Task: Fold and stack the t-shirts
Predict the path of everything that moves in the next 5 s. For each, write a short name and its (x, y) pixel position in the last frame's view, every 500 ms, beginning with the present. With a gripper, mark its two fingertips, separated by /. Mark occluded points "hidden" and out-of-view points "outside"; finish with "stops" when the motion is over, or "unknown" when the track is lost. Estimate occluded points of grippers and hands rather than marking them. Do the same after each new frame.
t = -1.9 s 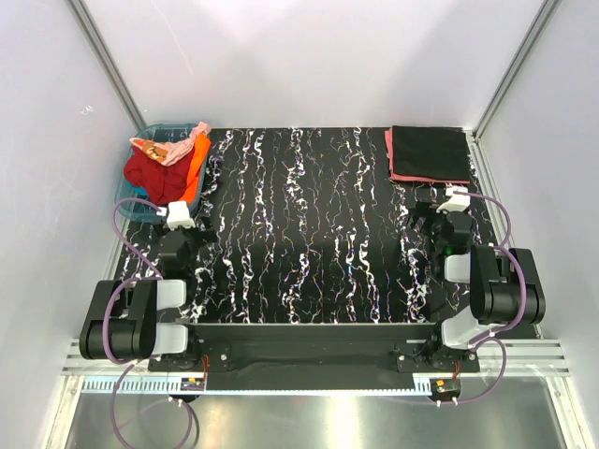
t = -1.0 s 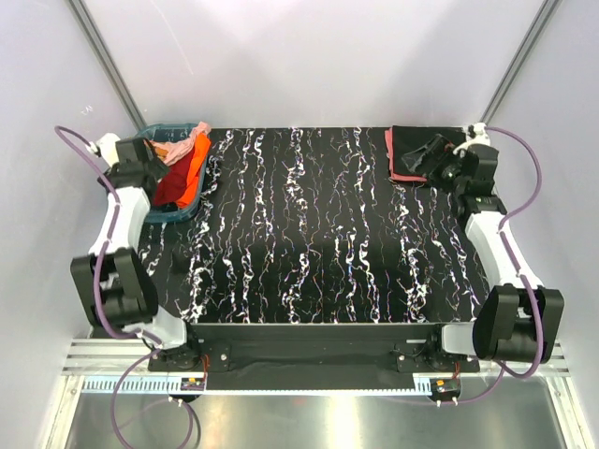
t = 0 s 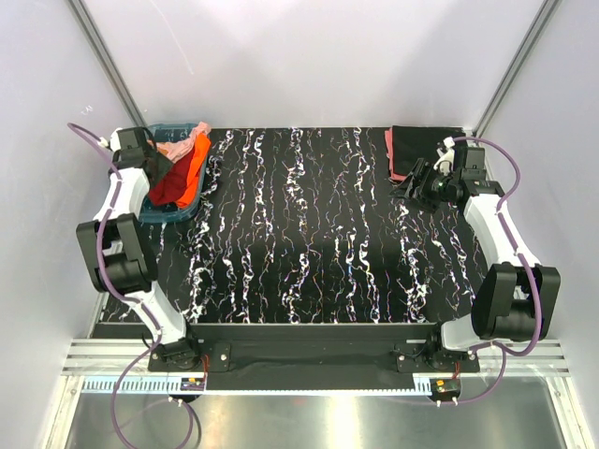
red t-shirt: (157, 175) (160, 176) (161, 177) (147, 158) (144, 138) (247, 180) (286, 231) (294, 242) (297, 241) (299, 240) (309, 227)
left gripper: (171, 166)/(158, 152) (167, 172)/(158, 162) (164, 175)/(159, 169) (133, 113)/(130, 108) (112, 32)/(109, 26) (230, 80)/(229, 72) (243, 189)/(233, 194) (248, 223)/(236, 230) (258, 229)/(246, 234) (268, 235)/(257, 237) (184, 185)/(181, 179)
right gripper: (404, 199)/(392, 192) (403, 202)/(389, 195) (402, 203)/(388, 196) (403, 200)/(389, 193) (404, 199)/(391, 191) (408, 213)/(394, 204) (363, 254)/(362, 228) (351, 264)/(353, 239) (353, 262)/(354, 245) (355, 261)/(355, 251) (417, 194)/(417, 188)

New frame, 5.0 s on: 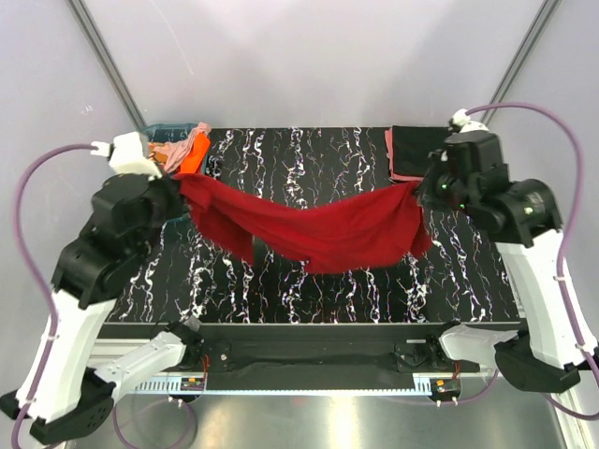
red t-shirt: (309, 227) (307, 226) (323, 235) stops
left gripper: (183, 185)/(181, 179) (223, 199)/(222, 191) (246, 180)/(231, 185) (256, 233)/(238, 236) (260, 235)/(242, 238) (263, 235)/(245, 237) (259, 238)/(251, 239) (250, 228)/(243, 230) (242, 230)/(238, 232) (242, 232)/(237, 233) (239, 235)/(234, 237)
right gripper: (417, 194)/(417, 188) (418, 194)/(417, 188) (411, 192)/(394, 184) (399, 257)/(379, 248) (395, 268)/(375, 259) (394, 267)/(374, 257) (394, 268)/(376, 259) (398, 276)/(383, 267) (396, 276)/(388, 271) (392, 258)/(384, 254) (380, 228)/(369, 222)

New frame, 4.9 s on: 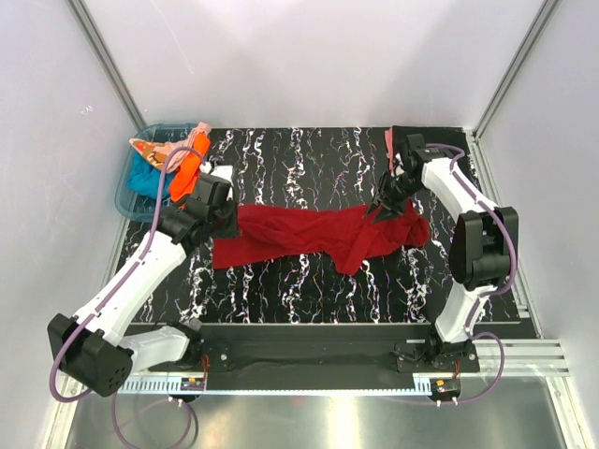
red t-shirt: (320, 233) (320, 233) (320, 232) (320, 231) (320, 230) (322, 225) (325, 216) (328, 183) (353, 160) (363, 200) (366, 162)
left gripper: (240, 233)/(235, 235) (237, 241)/(232, 243) (237, 243)/(232, 245) (237, 243)/(233, 245) (237, 241)/(232, 243) (230, 228)/(225, 230) (218, 215)/(214, 218) (185, 165)/(183, 170) (143, 137)/(141, 142) (82, 152)/(79, 159) (182, 96)/(179, 101)
right gripper: (376, 220)/(366, 214) (389, 250)/(376, 245) (384, 237)/(371, 229) (380, 226)/(371, 221) (381, 212)/(375, 209) (405, 180)/(400, 177) (442, 146)/(438, 141) (512, 76)/(509, 71) outside outside (588, 27)/(587, 21)

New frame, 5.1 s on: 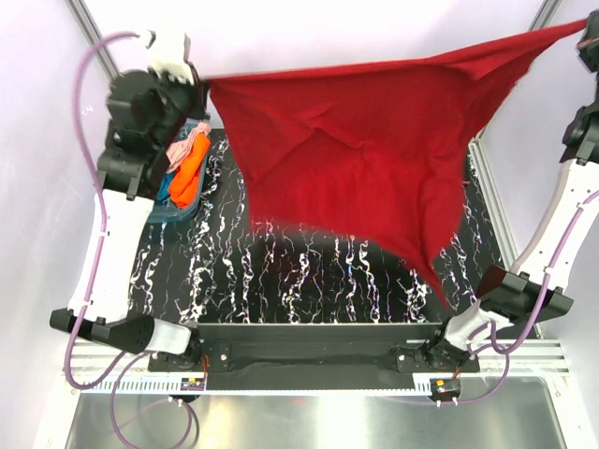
red t-shirt: (368, 150) (374, 128) (357, 248) (339, 302) (331, 283) (321, 266) (318, 259) (319, 261) (320, 274) (320, 280) (320, 280)
left gripper: (210, 80)/(207, 85) (188, 94)/(186, 99) (88, 162)/(84, 168) (144, 204)/(140, 209) (230, 215)/(226, 219) (217, 187)/(214, 191) (215, 176)/(212, 180) (217, 183)/(214, 186) (215, 197)/(212, 200) (217, 212)/(211, 216) (221, 232)/(206, 234)
right gripper: (588, 27)/(587, 21) outside outside (472, 198)/(470, 193) (456, 189)/(453, 185) (439, 158)/(437, 153) (429, 147)/(426, 143) (422, 163)/(419, 159) (421, 207)/(419, 204) (425, 237)/(422, 232) (429, 263)/(416, 247)

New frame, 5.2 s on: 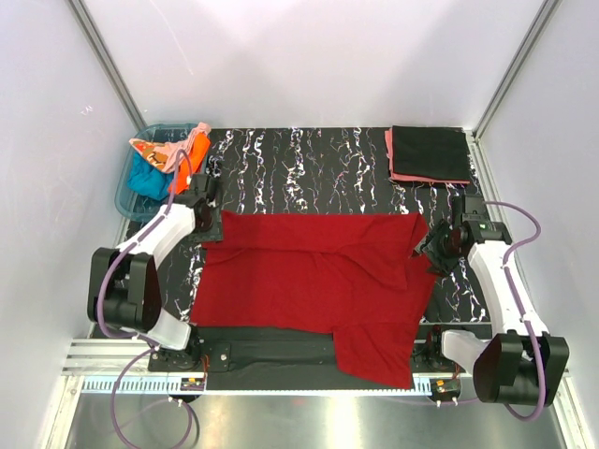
red t-shirt: (320, 280) (320, 280) (320, 280) (322, 279) (328, 277) (328, 275) (329, 273) (326, 252) (325, 242) stops
left gripper: (222, 239)/(204, 240) (225, 218)/(209, 221) (229, 215)/(216, 218) (227, 210)/(220, 213) (228, 216)/(222, 220) (232, 232)/(223, 236) (235, 217)/(227, 221) (232, 197)/(224, 201) (230, 179)/(219, 186) (254, 202)/(238, 207) (275, 253)/(254, 255)
right gripper: (430, 271)/(414, 252) (422, 232)/(409, 218) (418, 221)/(409, 213) (422, 219)/(416, 214) (431, 206)/(427, 203) (426, 201)/(422, 198) (424, 197)/(420, 195) (416, 175)/(413, 172) (427, 169)/(416, 161) (442, 241)/(427, 226) (421, 284)/(410, 272)

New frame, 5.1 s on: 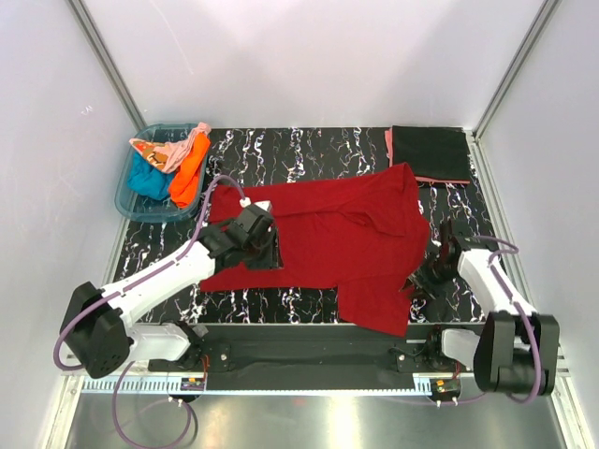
left gripper: (281, 268)/(258, 268) (279, 262)/(257, 264) (276, 257)/(254, 259) (266, 252)/(245, 256) (255, 252)/(234, 258) (250, 252)/(230, 259) (220, 266)/(207, 277) (210, 276)/(199, 288) (206, 276)/(198, 287) (201, 268)/(194, 276) (197, 261)/(191, 268)
right gripper: (415, 295)/(404, 284) (400, 259)/(387, 248) (398, 254)/(384, 241) (407, 279)/(397, 266) (407, 281)/(400, 271) (407, 280)/(401, 271) (414, 278)/(408, 270) (417, 279)/(412, 273) (419, 277)/(414, 271) (421, 269)/(416, 263) (422, 263)/(417, 257)

